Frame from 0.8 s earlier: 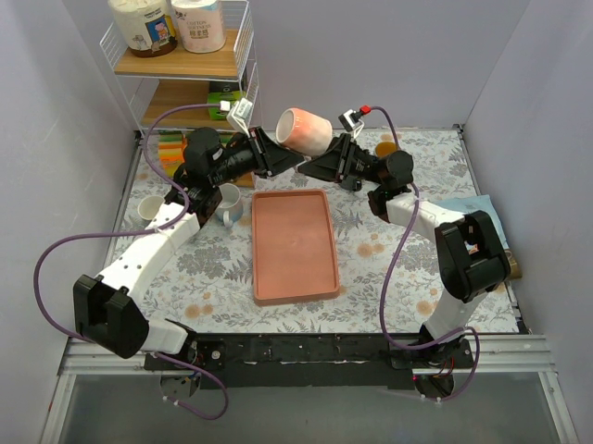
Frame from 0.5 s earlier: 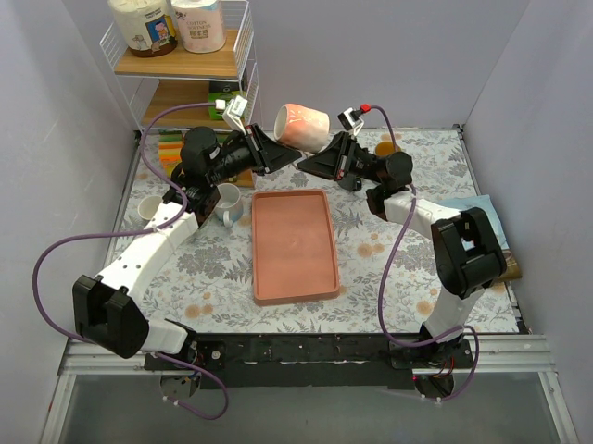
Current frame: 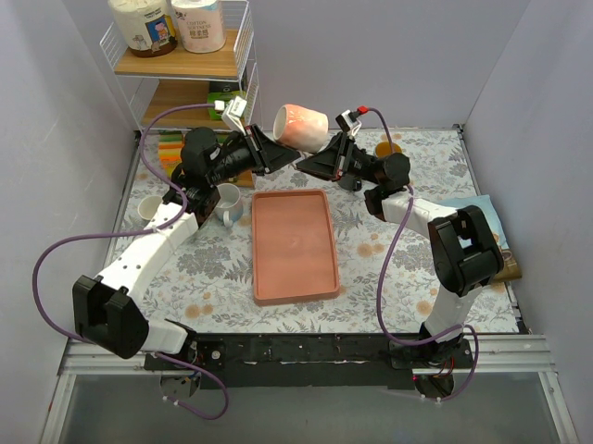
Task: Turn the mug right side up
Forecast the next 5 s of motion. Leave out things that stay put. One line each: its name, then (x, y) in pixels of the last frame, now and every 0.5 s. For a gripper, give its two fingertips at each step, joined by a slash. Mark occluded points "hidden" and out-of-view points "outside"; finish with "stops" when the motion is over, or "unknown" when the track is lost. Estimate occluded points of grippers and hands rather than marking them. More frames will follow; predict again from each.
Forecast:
pink mug: (301, 129) (294, 131) (295, 131) (295, 132) (335, 120) (392, 125) (447, 149) (438, 159) (425, 168) (422, 173) (421, 173)
robot's left gripper: (299, 154)/(301, 154) (295, 156)/(297, 156) (294, 159)/(297, 159) (286, 164)/(301, 165) (269, 166)/(292, 170) (265, 168)/(290, 172) (267, 168)/(292, 171) (265, 168)/(291, 172) stops
robot's right gripper: (295, 165)/(295, 165) (292, 162)/(291, 164) (293, 165)/(292, 166) (295, 163)/(295, 163) (322, 152)/(322, 152) (405, 148)/(406, 149) (438, 172)/(439, 173) (438, 181)/(439, 182) (423, 178)/(425, 179) (431, 189)/(434, 189) (422, 188)/(425, 188)

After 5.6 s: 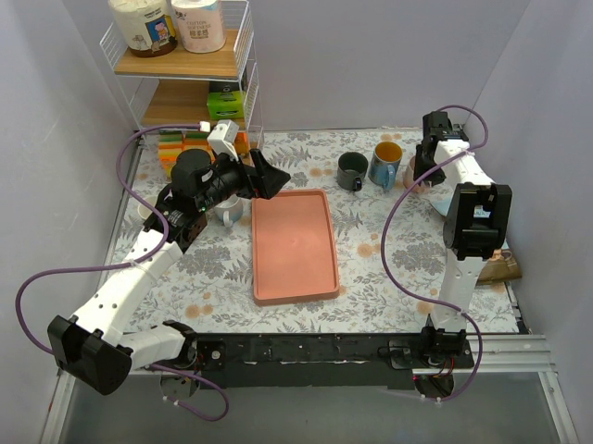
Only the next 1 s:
robot's left gripper: (263, 172)/(290, 175) (261, 169)/(289, 168) (249, 170)/(280, 165)
robot's right gripper: (420, 184)/(431, 185) (410, 160)/(440, 165) (392, 138)/(419, 135)

